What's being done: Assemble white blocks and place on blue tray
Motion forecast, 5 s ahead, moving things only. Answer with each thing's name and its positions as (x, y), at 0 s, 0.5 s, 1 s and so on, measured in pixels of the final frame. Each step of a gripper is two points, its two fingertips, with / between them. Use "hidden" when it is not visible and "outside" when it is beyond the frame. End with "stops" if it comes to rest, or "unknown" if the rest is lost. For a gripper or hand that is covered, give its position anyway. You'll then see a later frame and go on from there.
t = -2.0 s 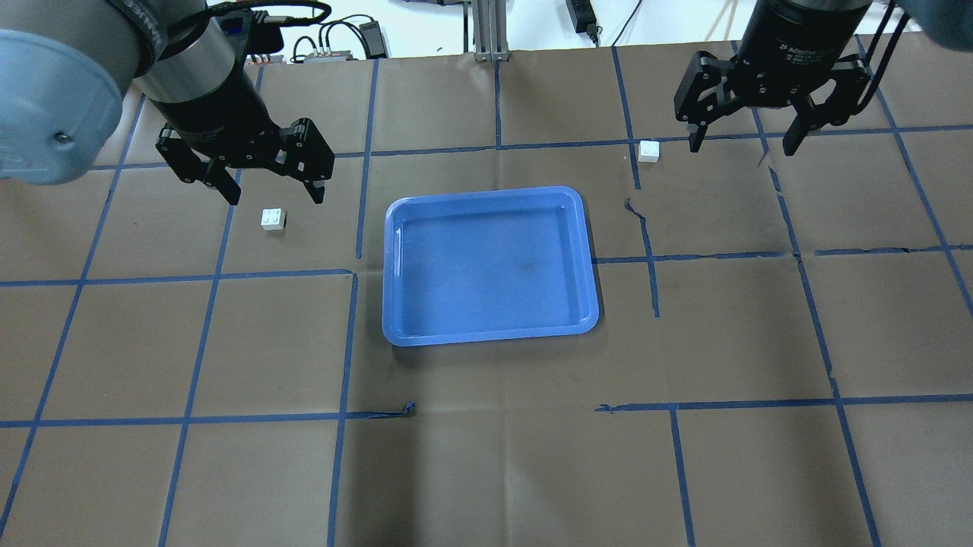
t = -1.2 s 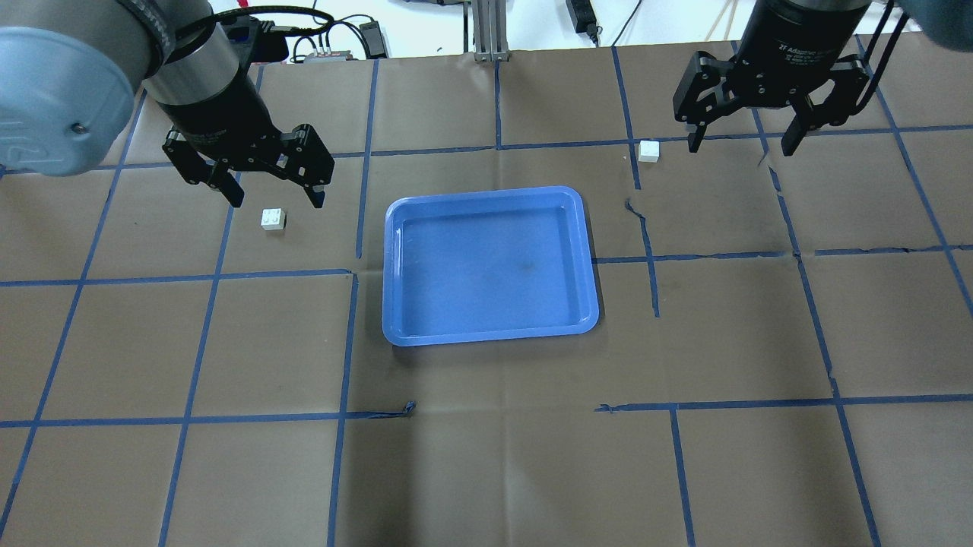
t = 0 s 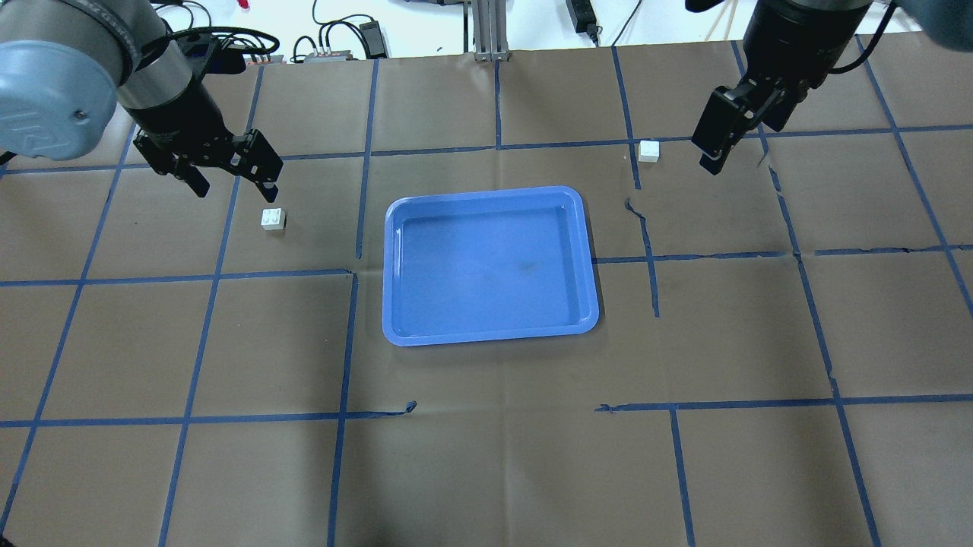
white block: (274, 219) (274, 219) (274, 219) (274, 219) (273, 218) (271, 217) (307, 207) (401, 222) (434, 239) (459, 257) (472, 266)
robot's left gripper: (214, 189)/(275, 192) (223, 178)/(278, 179) (244, 194)/(293, 195) (250, 214)/(296, 214) (258, 218)/(289, 218) (261, 211)/(277, 214) (294, 193)/(303, 206) (398, 210)/(401, 227) (443, 236)/(443, 254) (465, 251)/(465, 269) (470, 258)/(472, 276)
robot's right gripper: (712, 168)/(765, 126) (715, 161)/(736, 106) (712, 116)/(716, 61) (709, 72)/(705, 23) (699, 94)/(691, 53) (687, 123)/(680, 84) (669, 153)/(667, 114) (659, 165)/(657, 125) (655, 175)/(654, 135) (654, 177)/(654, 139) (652, 169)/(652, 144)

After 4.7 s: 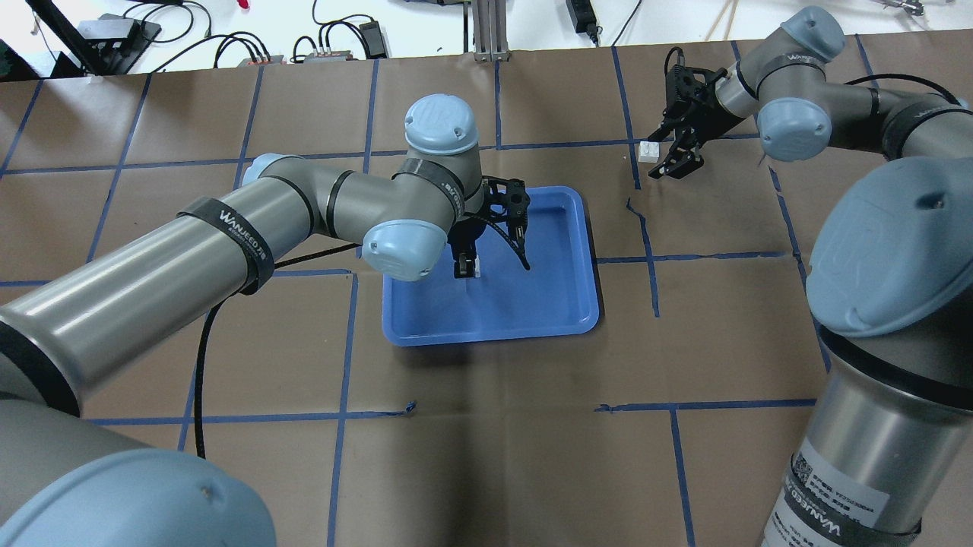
white block: (649, 150) (650, 148) (651, 146) (654, 131) (641, 137) (591, 178) (543, 201) (509, 231) (501, 246) (497, 252) (494, 255)
robot's left gripper: (467, 255)/(468, 273) (472, 259)/(475, 276) (471, 246)/(476, 282) (457, 219)/(464, 267) (390, 209)/(404, 268) (315, 205)/(353, 264) (250, 168)/(317, 202) (214, 179)/(297, 177) (204, 185)/(289, 172) (183, 186)/(267, 170) (185, 189)/(268, 173)
robot's right gripper: (654, 175)/(653, 139) (651, 162)/(651, 145) (653, 155)/(653, 139) (660, 131)/(661, 115) (651, 142)/(650, 125) (595, 185)/(592, 168) (538, 209)/(536, 192) (512, 239)/(512, 221) (503, 255)/(503, 237) (502, 261)/(502, 243) (497, 265)/(497, 247)

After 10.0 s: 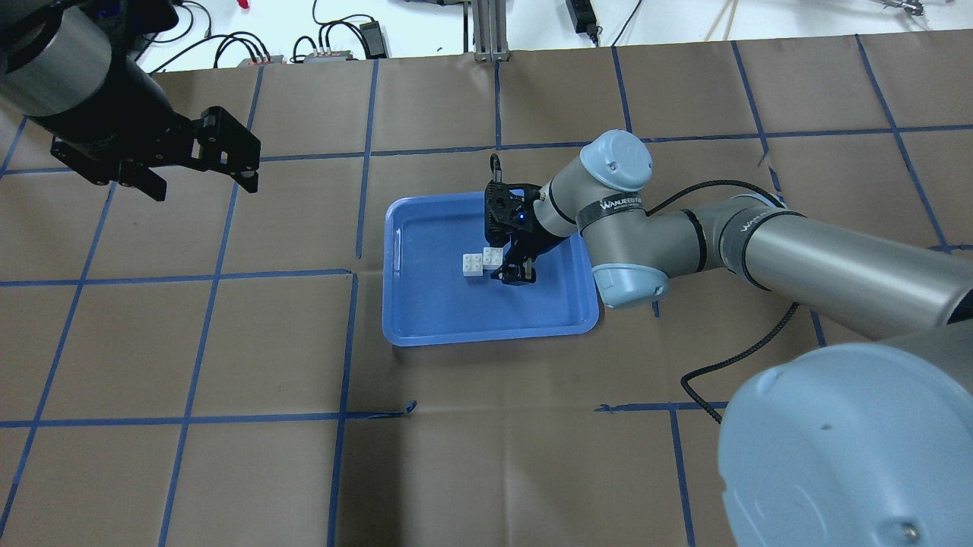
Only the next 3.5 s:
robot's right gripper: (496, 275)/(496, 246) (496, 276)/(496, 247) (498, 273)/(500, 227) (515, 254)/(523, 207) (571, 213)/(599, 172) (634, 192)/(690, 161) (671, 176)/(751, 165) (691, 175)/(776, 169)

